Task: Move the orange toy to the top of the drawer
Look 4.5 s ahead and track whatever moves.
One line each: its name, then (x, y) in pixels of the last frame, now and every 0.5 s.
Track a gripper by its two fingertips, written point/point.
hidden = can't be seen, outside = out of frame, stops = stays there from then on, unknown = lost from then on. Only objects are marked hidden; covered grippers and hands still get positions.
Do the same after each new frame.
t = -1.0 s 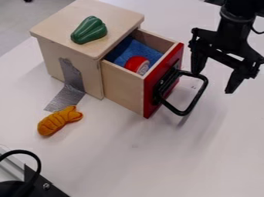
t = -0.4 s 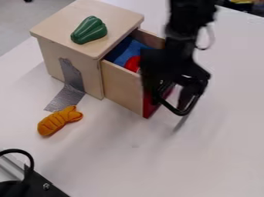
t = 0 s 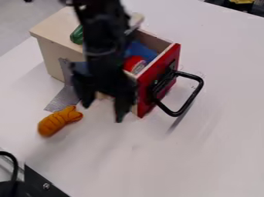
orange plush toy: (59, 121) (59, 121) (59, 121) (59, 118) (60, 116) (49, 79) (21, 6) (40, 2) (52, 6) (65, 11)
black robot gripper: (86, 107)/(119, 122) (62, 102)/(85, 122) (39, 100)/(59, 121) (41, 108)/(57, 125) (43, 116)/(55, 129) (31, 85)/(43, 96) (9, 11)/(20, 21) (24, 4)/(35, 12) outside outside

